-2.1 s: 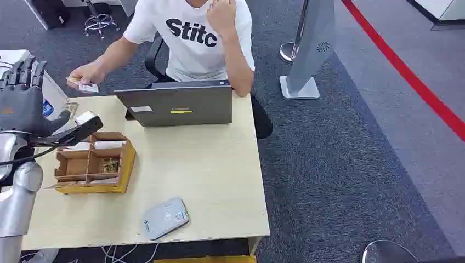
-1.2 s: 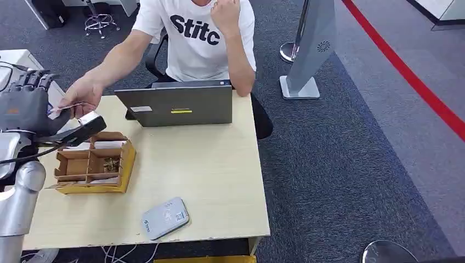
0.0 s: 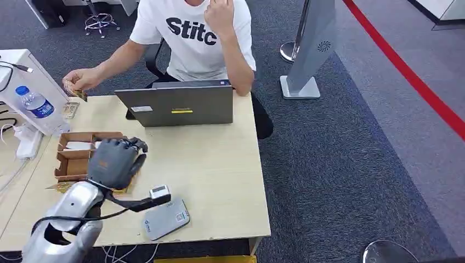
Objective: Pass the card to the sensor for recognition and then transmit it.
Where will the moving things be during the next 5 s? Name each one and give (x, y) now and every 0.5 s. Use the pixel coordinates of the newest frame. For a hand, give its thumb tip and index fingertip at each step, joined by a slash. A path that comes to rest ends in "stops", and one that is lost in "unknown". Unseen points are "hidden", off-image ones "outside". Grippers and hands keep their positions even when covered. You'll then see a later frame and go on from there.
white card: hidden hidden hidden hidden (155, 193) (122, 154) (93, 112) (88, 93) (77, 98) (69, 110) (70, 110)
gold card: (78, 94) (102, 181) (103, 182) (103, 182) (103, 182) (103, 182) (103, 182) (103, 182) hidden hidden (103, 182)
robot hand: (144, 156)/(145, 147) (170, 189)/(173, 181) (168, 195)/(171, 187) (165, 196)/(168, 188) (163, 196)/(165, 189) (125, 156)/(125, 148) (97, 127)/(92, 112) (97, 131)/(85, 102) (112, 173)/(108, 131) (122, 228)/(130, 179) (113, 238)/(119, 191)
human hand on the left: (75, 89)/(68, 90) (94, 181)/(92, 187) (80, 108)/(83, 115) (90, 109)/(90, 113) (101, 109)/(97, 112) (95, 96)/(84, 99) (85, 85)/(73, 91) (80, 86)/(75, 93) (73, 97)/(69, 101) (81, 108)/(76, 109) (92, 106)/(84, 106)
human hand on the right: (210, 1)/(215, 0) (208, 7)/(213, 0) (216, 4)/(220, 0) (218, 3)/(222, 0) (219, 1)/(224, 0) (221, 0)/(227, 0) (223, 0)/(229, 0) (225, 0)/(229, 0) (221, 0)/(226, 0) stops

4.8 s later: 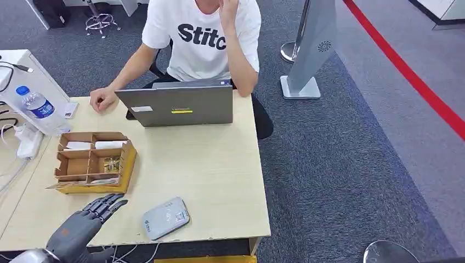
white card: (70, 110) (70, 110) (70, 112) (114, 116) (109, 118) stops
robot hand: (113, 250)/(126, 201) (112, 219)/(108, 175) (111, 201)/(98, 159) (108, 215)/(102, 171) (75, 204)/(63, 160) (78, 202)/(68, 159) (89, 204)/(83, 160) (94, 204)/(88, 160) (97, 203)/(92, 159) (102, 202)/(97, 158) (106, 202)/(100, 158)
human hand on the left: (100, 109)/(97, 111) (79, 101)/(65, 99) (70, 109)/(65, 108) (115, 115)/(110, 114) (115, 109)/(108, 112) stops
human hand on the right: (220, 0)/(226, 0) (218, 0)/(223, 0) (219, 0)/(224, 0) (217, 0)/(222, 0) (200, 6)/(197, 1) (188, 13)/(181, 1) (198, 6)/(193, 0) (204, 4)/(200, 1) (208, 4)/(205, 1) (207, 11)/(209, 6) (209, 12)/(211, 7)

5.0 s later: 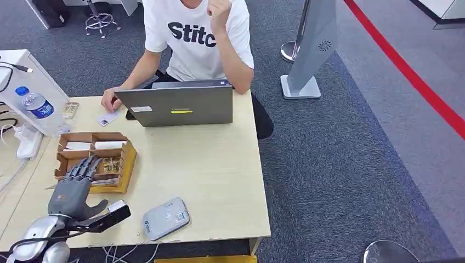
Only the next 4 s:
gold card: (103, 182) (102, 182) (96, 183) (91, 184) (78, 177) (63, 168) (48, 158) (63, 125) (69, 111)
yellow cardboard box with compartments: (95, 163) (95, 163) (90, 168) (85, 173) stops
robot hand: (106, 202)/(100, 158) (102, 190)/(104, 184) (100, 187)/(101, 180) (98, 184)/(98, 177) (86, 176)/(84, 168) (71, 166)/(67, 158) (56, 157)/(50, 148) (58, 155)/(24, 124) (50, 161)/(5, 137)
human hand on the left: (115, 108)/(112, 112) (115, 108)/(112, 112) (114, 108)/(112, 112) (114, 108)/(111, 111) (98, 120)/(94, 122) (79, 135)/(73, 136) (59, 150)/(52, 150) (67, 122)/(59, 121) (91, 121)/(70, 124)
human hand on the right: (209, 12)/(211, 7) (210, 12)/(211, 7) (212, 11)/(213, 6) (213, 10)/(215, 5) (218, 9)/(221, 5) (224, 8)/(227, 5) (230, 7)/(234, 4) stops

